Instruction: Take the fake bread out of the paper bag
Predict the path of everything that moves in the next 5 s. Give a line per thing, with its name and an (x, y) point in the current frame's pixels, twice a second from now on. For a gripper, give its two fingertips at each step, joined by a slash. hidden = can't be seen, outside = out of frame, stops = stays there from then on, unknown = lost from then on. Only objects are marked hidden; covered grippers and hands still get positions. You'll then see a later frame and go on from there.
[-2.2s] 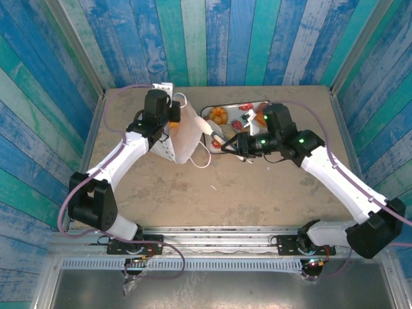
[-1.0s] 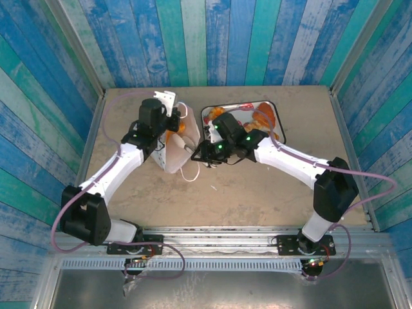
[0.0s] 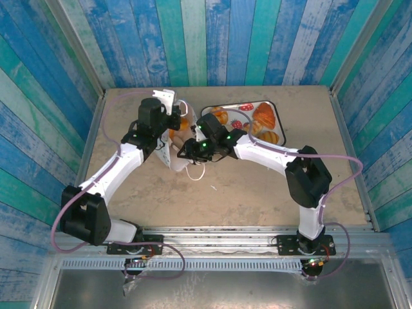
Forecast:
white paper bag: (171, 134) (170, 134) (170, 133) (169, 132) (168, 130) (165, 127) (161, 127) (163, 127) stops
white-tipped tongs: (181, 149) (180, 148) (180, 147) (184, 147) (191, 149) (200, 152) (212, 151) (233, 135) (243, 127) stops
long baguette: (176, 129) (175, 128) (174, 127) (173, 128) (176, 126) (182, 126) (192, 120) (226, 105) (239, 104) (242, 106) (243, 108)
robot's left gripper: (178, 107)/(178, 107) (178, 107)/(178, 107) (176, 106)/(176, 106) (171, 104)/(171, 104) (170, 100)/(170, 100) (165, 99)/(165, 99) (161, 99)/(161, 99) (160, 101)/(160, 101) (162, 102)/(162, 102) stops
robot's right gripper: (178, 156)/(187, 158) (177, 154)/(184, 156) (179, 154)/(184, 156) (184, 155)/(189, 156) (190, 156)/(196, 156) (200, 160)/(205, 160) (212, 160)/(217, 160) (232, 144)/(236, 146) (238, 129)/(240, 134) (239, 127)/(241, 132) (241, 127)/(243, 132)

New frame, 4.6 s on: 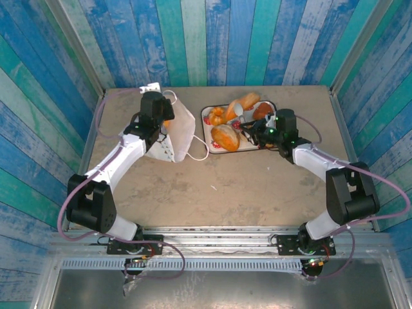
white-tipped tongs: (245, 126) (245, 127) (245, 128) (243, 130) (241, 131) (239, 132) (239, 132) (243, 130) (248, 127) (258, 121) (256, 121)
robot's right gripper: (240, 126)/(242, 131) (242, 126)/(243, 132) (241, 128)/(242, 134) (237, 131)/(238, 136) (234, 133)/(235, 138) (233, 134)/(234, 140) (233, 135)/(236, 143) (235, 135)/(239, 143) (241, 132)/(245, 140) (255, 123)/(259, 130) (250, 125)/(255, 133)

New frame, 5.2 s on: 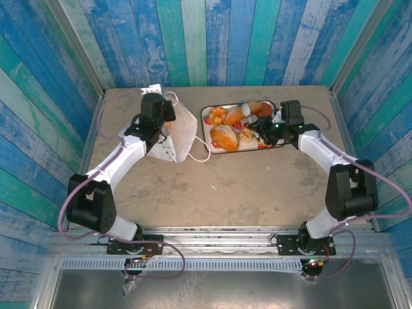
white-tipped tongs: (254, 124) (254, 126) (254, 127) (254, 129) (254, 130) (253, 130) (254, 130) (256, 127) (240, 132) (203, 152) (192, 147)
robot's right gripper: (249, 127)/(254, 134) (247, 128)/(252, 133) (248, 129)/(251, 133) (250, 131)/(253, 135) (249, 132)/(251, 136) (249, 135)/(252, 139) (248, 134)/(252, 139) (252, 127)/(257, 132) (236, 132)/(242, 135) (199, 160)/(206, 161) (186, 153)/(194, 154)

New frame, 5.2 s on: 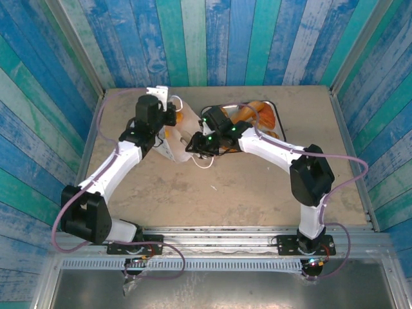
white-tipped tongs: (191, 143) (187, 138) (185, 135) (183, 132) (183, 131) (192, 133) (201, 139) (227, 136) (252, 134) (260, 131) (263, 128)
oval sugared bread roll: (173, 120) (174, 119) hidden hidden hidden (176, 116) (180, 124) (208, 118) (237, 112) (250, 110) (260, 110)
robot's left gripper: (171, 104)/(171, 104) (174, 107)/(174, 107) (176, 108)/(176, 108) (177, 110)/(177, 110) (175, 110)/(175, 110) (172, 105)/(172, 105) (166, 102)/(166, 102) stops
robot's right gripper: (187, 150)/(195, 152) (185, 143)/(193, 147) (183, 139)/(190, 143) (180, 137)/(187, 141) (181, 137)/(186, 139) (189, 138)/(195, 139) (200, 147)/(206, 147) (222, 147)/(228, 145) (250, 145)/(257, 143) (273, 136)/(281, 135) (277, 134)/(284, 132)

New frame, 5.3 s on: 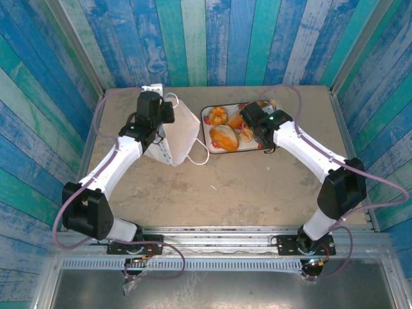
white-tipped tongs: (265, 126) (260, 130) (254, 134) (250, 136) (245, 132) (244, 130) (240, 130) (236, 131) (227, 134) (210, 142) (194, 150)
oval sugared bread roll: (266, 109) (263, 115) (259, 119) (256, 120) (256, 122) hidden hidden hidden hidden hidden (257, 124)
robot's left gripper: (166, 104)/(166, 104) (166, 104)/(166, 104) (166, 104)/(166, 104) (167, 104)/(167, 104) (167, 104)/(168, 104) (168, 104)/(168, 104) (168, 104)/(169, 104) (169, 105)/(169, 105) (169, 106)/(170, 106) (170, 108)/(170, 108) (172, 113)/(172, 113)
robot's right gripper: (277, 135)/(283, 132) (273, 139)/(279, 136) (259, 142)/(266, 137) (251, 149)/(258, 143) (249, 144)/(257, 138) (250, 143)/(259, 137) (251, 139)/(260, 134) (244, 141)/(254, 136) (224, 149)/(232, 147) (203, 160)/(209, 160) (190, 160)/(196, 161)

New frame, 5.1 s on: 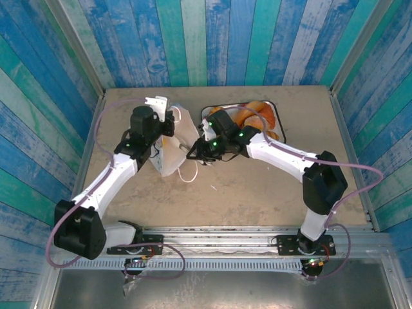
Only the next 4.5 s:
white-tipped tongs: (191, 151) (184, 151) (184, 149) (183, 149) (180, 152) (179, 153) (177, 154) (176, 154) (177, 153) (181, 152)
robot's right gripper: (188, 158)/(193, 159) (183, 157)/(189, 159) (183, 155)/(191, 156) (186, 155)/(194, 156) (179, 158)/(187, 157) (180, 160)/(189, 159) (178, 161)/(186, 160) (175, 162)/(182, 160) (176, 161)/(181, 160) (180, 159)/(184, 158)

